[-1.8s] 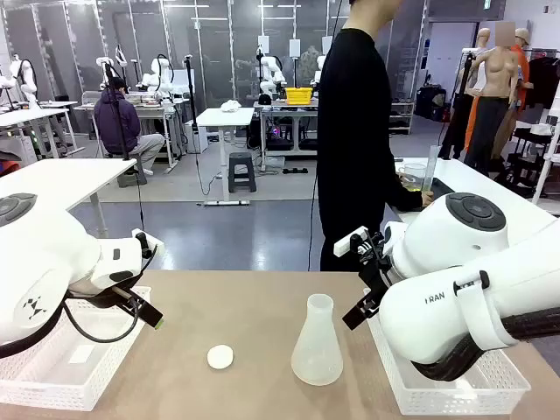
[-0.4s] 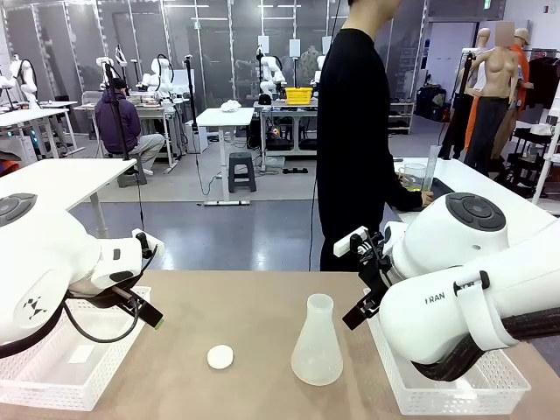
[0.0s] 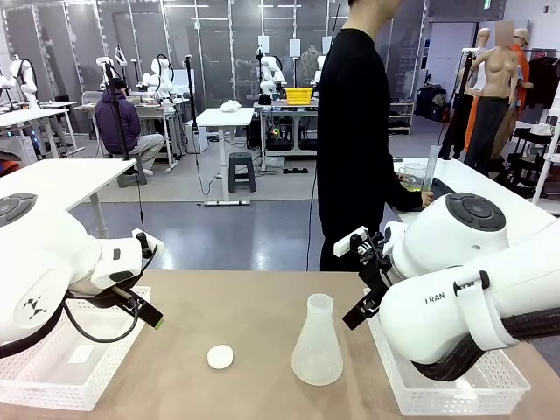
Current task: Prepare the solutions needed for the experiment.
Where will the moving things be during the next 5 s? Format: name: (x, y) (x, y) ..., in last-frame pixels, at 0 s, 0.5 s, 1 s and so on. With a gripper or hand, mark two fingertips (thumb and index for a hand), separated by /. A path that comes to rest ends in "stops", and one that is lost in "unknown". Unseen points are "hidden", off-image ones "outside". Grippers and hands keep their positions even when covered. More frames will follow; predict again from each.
plastic graduated cylinder: (430, 174) (430, 174) (430, 174) (430, 174) (430, 174) (430, 174) (430, 174) (430, 174) (426, 173) (409, 170) (381, 170)
hand on the left: (431, 192)/(433, 199) (431, 192)/(433, 199) outside outside outside outside outside outside (428, 182)/(430, 189) (413, 178)/(414, 187) (385, 177)/(386, 187)
hand on the right: (402, 175)/(404, 180) (402, 175)/(404, 180) (402, 175)/(404, 180) (402, 175)/(404, 180) (402, 174)/(404, 180) (402, 172)/(404, 178) (402, 165)/(404, 171) (405, 161)/(406, 167) (411, 162)/(409, 169) (412, 161)/(411, 168) (403, 159)/(404, 165)
robot's left gripper: (157, 323)/(129, 304) (159, 316)/(131, 296) (170, 294)/(140, 279) (174, 297)/(143, 284) (195, 277)/(168, 283) (198, 287)/(171, 289) (195, 270)/(181, 288) (195, 260)/(192, 288) (191, 258)/(190, 288) (165, 243)/(174, 278) (165, 252)/(174, 289)
robot's right gripper: (379, 301)/(349, 323) (379, 296)/(349, 318) (382, 266)/(349, 285) (378, 270)/(344, 286) (360, 266)/(327, 265) (361, 273)/(327, 276) (359, 269)/(329, 258) (344, 272)/(321, 253) (343, 270)/(322, 249) (339, 264)/(330, 235) (334, 260)/(328, 231)

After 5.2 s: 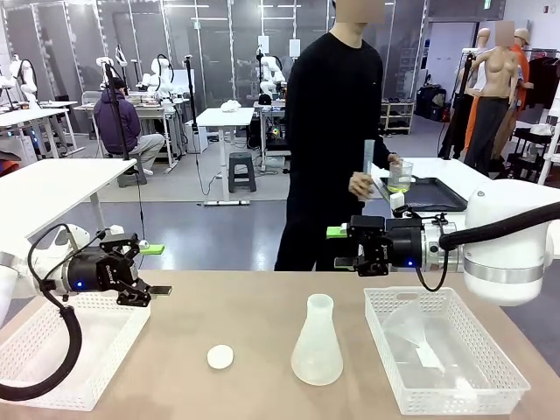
plastic graduated cylinder: (367, 171) (292, 178) (259, 184) (243, 198) (243, 215) (241, 227) (237, 233) (232, 236) (228, 237) (221, 239) (214, 240)
clear measuring beaker with handle: (400, 177) (332, 188) (297, 192) (285, 208) (293, 233) (300, 246) (300, 246) (300, 242) (299, 237) (293, 241) (283, 252)
hand on the left: (371, 178)/(372, 188) (297, 182)/(297, 191) (266, 185)/(266, 195) (251, 198)/(250, 209) (252, 217)/(250, 229) (251, 229)/(248, 243) (247, 234)/(245, 249) (242, 236)/(242, 251) (237, 238)/(238, 252) (231, 240)/(232, 253) (225, 241)/(224, 255)
hand on the right: (396, 157)/(399, 164) (335, 166)/(337, 174) (303, 173)/(307, 180) (292, 188)/(298, 196) (302, 210)/(309, 219) (309, 220)/(317, 230) (309, 220)/(317, 229) (306, 216)/(313, 225) (303, 211)/(309, 219) (297, 215)/(303, 222) (288, 226)/(296, 233)
robot's right gripper: (335, 260)/(329, 231) (336, 260)/(329, 231) (352, 273)/(333, 264) (399, 266)/(378, 277) (399, 268)/(377, 277) (414, 274)/(416, 298) (411, 278)/(422, 300) (411, 278)/(423, 300) (406, 288)/(423, 308) (401, 296)/(420, 314) (401, 309)/(423, 320)

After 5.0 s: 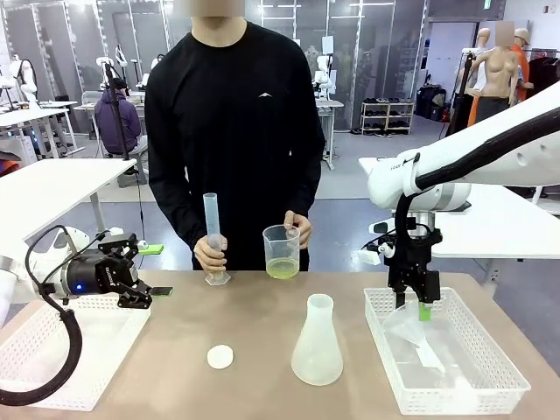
translucent plastic funnel: (410, 330) (410, 330) (410, 330) (407, 325) (408, 305) (418, 269) (426, 248) (430, 243) (425, 241) (418, 240) (352, 227)
plastic graduated cylinder: (214, 240) (214, 241) (219, 242) (223, 242) (230, 240) stops
hand on the left: (225, 241)/(224, 255) (226, 243)/(223, 258) (229, 244)/(227, 259) (234, 243)/(232, 258) (240, 242)/(239, 256) stops
hand on the right: (288, 226)/(296, 233) (286, 231)/(295, 240) (289, 233)/(297, 241) (291, 229)/(300, 238) (297, 225)/(305, 234) stops
robot's right gripper: (401, 309)/(423, 320) (404, 311)/(420, 316) (411, 318)/(417, 319) (415, 318)/(416, 319) (412, 305)/(413, 306) (422, 263)/(423, 264) (432, 245)/(433, 246) (436, 245)/(437, 246) (435, 245)/(436, 246) (428, 244)/(428, 245) (349, 228)/(349, 230)

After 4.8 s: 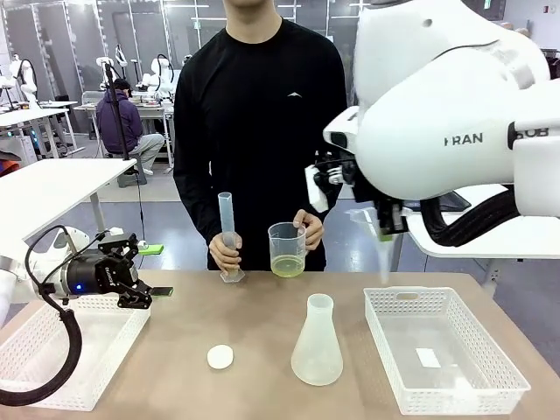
translucent plastic funnel: (377, 232) (313, 220) (313, 221) (315, 234) (317, 248) (316, 256) (311, 270) (313, 282) (315, 286) (317, 288) (320, 289)
robot's right gripper: (382, 235)/(382, 236) (323, 224)/(324, 225) (324, 227)/(324, 229) (328, 242)/(328, 243) (328, 254)/(328, 255) (327, 260)/(327, 261) (321, 274)/(322, 275) (321, 288)/(322, 290) (326, 301)/(326, 303) (325, 298)/(330, 311) (320, 288)/(332, 322)

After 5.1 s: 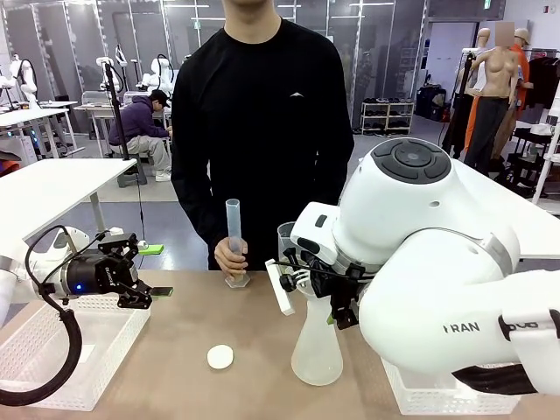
plastic graduated cylinder: (235, 244) (235, 244) (235, 244) (235, 245) (232, 242) (240, 234) (249, 233) (250, 243) (250, 244) (250, 242) (251, 239)
clear measuring beaker with handle: (296, 250) (296, 250) (296, 250) (296, 250) (319, 240) (342, 225) (355, 221) (357, 235) stops
hand on the left: (246, 245)/(244, 259) (246, 245)/(244, 259) (246, 245)/(244, 259) (246, 246)/(244, 260) (236, 241)/(235, 255) (237, 231)/(237, 248) (242, 225)/(242, 246) (246, 232)/(242, 254) (247, 232)/(241, 254) (246, 230)/(240, 252) (247, 227)/(241, 250)
hand on the right: outside outside outside outside (333, 208)/(340, 214) (345, 195)/(354, 203) (356, 189)/(367, 197) (352, 204)/(363, 207) (344, 210)/(356, 210) (341, 211)/(353, 211) (338, 209)/(350, 209)
robot's right gripper: (319, 284)/(334, 324) (325, 282)/(344, 328) (322, 280)/(341, 326) (322, 273)/(339, 320) (361, 234)/(362, 278) (412, 269)/(400, 286) (409, 268)/(398, 290) (433, 258)/(434, 248) (445, 256)/(456, 219) (428, 264)/(433, 226) (429, 278)/(431, 240)

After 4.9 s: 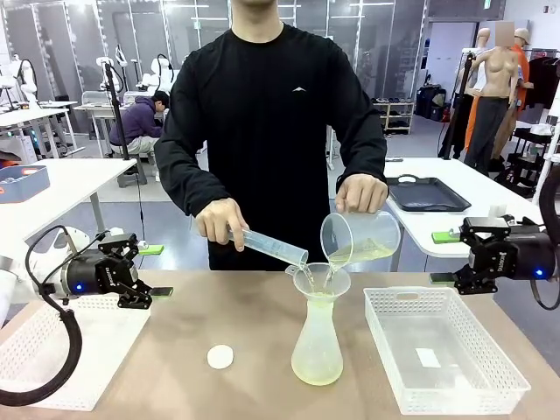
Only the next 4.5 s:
plastic graduated cylinder: (250, 240) (253, 236) (255, 233) (251, 232) (242, 232) (234, 232) (231, 232) (227, 231) (247, 229) (307, 221)
clear measuring beaker with handle: (361, 238) (359, 237) (358, 235) (350, 237) (337, 240) (324, 244) (319, 245) (318, 239) (341, 240) (402, 249)
hand on the left: (247, 228)/(241, 250) (250, 225)/(242, 247) (253, 222)/(244, 244) (251, 224)/(243, 243) (246, 230)/(240, 244) (242, 235)/(236, 245) (241, 238)/(234, 243) (237, 236)/(231, 242) (257, 233)/(254, 240) (314, 225)/(319, 231)
hand on the right: (339, 209)/(351, 209) (334, 210)/(345, 209) (329, 211)/(338, 209) (328, 213)/(337, 213) (331, 217)/(340, 220) (334, 220)/(342, 228) (324, 217)/(330, 227) (320, 213)/(327, 221) (339, 214)/(347, 220) (390, 221)/(400, 223)
robot's left gripper: (163, 254)/(171, 291) (163, 254)/(171, 291) (163, 254)/(171, 291) (163, 254)/(171, 291) (163, 254)/(171, 291) (163, 254)/(171, 291) (163, 254)/(171, 291) (163, 254)/(171, 291) (163, 253)/(171, 291) (174, 248)/(180, 279)

